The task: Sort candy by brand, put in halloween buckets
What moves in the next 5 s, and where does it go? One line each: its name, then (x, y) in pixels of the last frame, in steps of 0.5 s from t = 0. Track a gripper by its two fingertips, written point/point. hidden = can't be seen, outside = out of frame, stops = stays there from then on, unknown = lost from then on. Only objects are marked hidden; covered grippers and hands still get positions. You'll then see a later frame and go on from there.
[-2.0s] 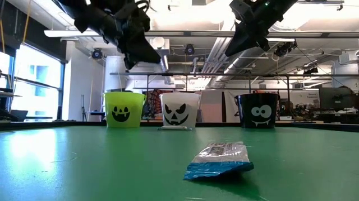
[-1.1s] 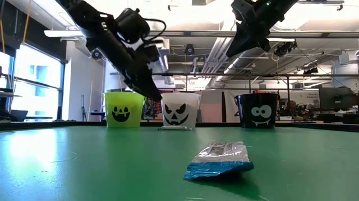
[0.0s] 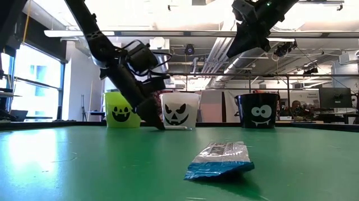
white and blue Hershey's candy bar: (175, 128) (180, 111) (185, 95) (190, 75) (194, 43) (196, 31) (196, 25) hidden hidden hidden hidden
robot's left gripper: (160, 128)/(163, 130) (163, 130)/(164, 131) (165, 116)/(165, 116) (174, 73)/(174, 73) (178, 43)/(178, 43) (182, 30)/(182, 29) (185, 36)/(185, 33) (190, 37)/(189, 23) (191, 34)/(190, 20) (191, 34)/(190, 20) (188, 45)/(187, 32)
robot's right gripper: (228, 57)/(228, 57) (228, 56)/(228, 56) (227, 49)/(228, 52) (214, 38)/(215, 44) (201, 30)/(202, 34) (197, 25)/(198, 28) (198, 26)/(198, 27) (219, 40)/(220, 40) (251, 73)/(252, 73) (251, 101)/(252, 101) (250, 94)/(257, 95)

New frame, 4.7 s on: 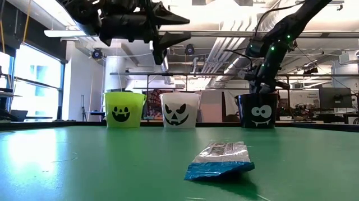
white and blue Hershey's candy bar: (220, 160) (220, 160) (220, 160) (220, 160) (220, 160) (220, 160) (220, 160) (219, 159) (230, 156) (223, 148) (229, 144)
robot's left gripper: (191, 35)/(190, 22) (187, 45)/(185, 31) (183, 42)/(179, 27) (174, 41)/(171, 26) (165, 53)/(170, 29) (186, 95)/(210, 74) (194, 134)/(229, 117) (204, 153)/(241, 136) (224, 165)/(243, 157) (236, 141)/(236, 141) (238, 81)/(238, 81)
robot's right gripper: (252, 102)/(256, 103) (249, 87)/(256, 89) (262, 71)/(262, 71) (257, 66)/(257, 66) (268, 60)/(268, 60) (271, 57)/(271, 57) (273, 56)/(273, 56) (274, 57)/(274, 57) (274, 57)/(274, 57) (275, 57)/(275, 57) (275, 35)/(275, 35)

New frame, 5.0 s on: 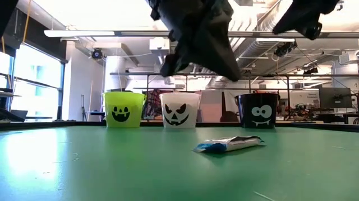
white and blue Hershey's candy bar: (229, 144) (229, 144) (229, 144) (229, 144) (229, 144) (228, 143) (229, 139) (234, 111) (239, 69) (232, 48) (223, 38)
robot's left gripper: (238, 81)/(238, 81) (228, 77)/(241, 66) (217, 105)/(246, 90) (212, 128)/(241, 119) (218, 139)/(248, 131) (213, 148)/(238, 145) (215, 143)/(220, 142) (222, 115)/(222, 115) (232, 60)/(232, 60) (226, 44)/(226, 44) (217, 38)/(217, 38)
robot's right gripper: (275, 35)/(275, 35) (282, 22)/(282, 22) (282, 27)/(282, 27) (282, 29)/(282, 29) (281, 30)/(281, 30) (282, 31)/(282, 31) (283, 31)/(283, 31) (284, 31)/(284, 31) (279, 27)/(279, 27) (264, 38)/(264, 38) (236, 26)/(240, 31)

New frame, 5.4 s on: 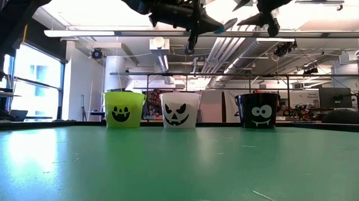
white and blue Hershey's candy bar: (226, 26) (233, 31) (239, 37) (250, 63) (257, 87) hidden hidden hidden hidden hidden hidden
robot's left gripper: (222, 28)/(222, 28) (223, 24)/(223, 24) (223, 26)/(224, 20) (222, 29)/(224, 21) (221, 28)/(224, 22) (221, 30)/(223, 25) (225, 24)/(225, 24) (215, 16)/(215, 16) (178, 13)/(178, 13) (155, 16)/(155, 16) (132, 29)/(132, 29)
robot's right gripper: (232, 14)/(237, 24) (227, 20)/(228, 22) (233, 22)/(233, 22) (251, 60)/(251, 60) (255, 92)/(255, 92) (252, 98)/(259, 100) (255, 90)/(256, 90) (245, 73)/(245, 73) (229, 54)/(229, 54) (235, 38)/(235, 38) (254, 40)/(254, 40)

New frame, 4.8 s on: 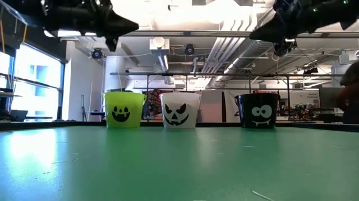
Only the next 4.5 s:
robot's left gripper: (140, 25)/(140, 25) (120, 33)/(120, 33) (108, 40)/(108, 40) (95, 49)/(95, 49) (98, 57)/(98, 57) (100, 75)/(100, 75) (100, 78)/(100, 78) stops
robot's right gripper: (249, 37)/(249, 37) (261, 38)/(261, 38) (270, 43)/(270, 43) (276, 57)/(276, 57) (275, 57)/(275, 57) (273, 61)/(273, 61) (271, 66)/(271, 66) stops

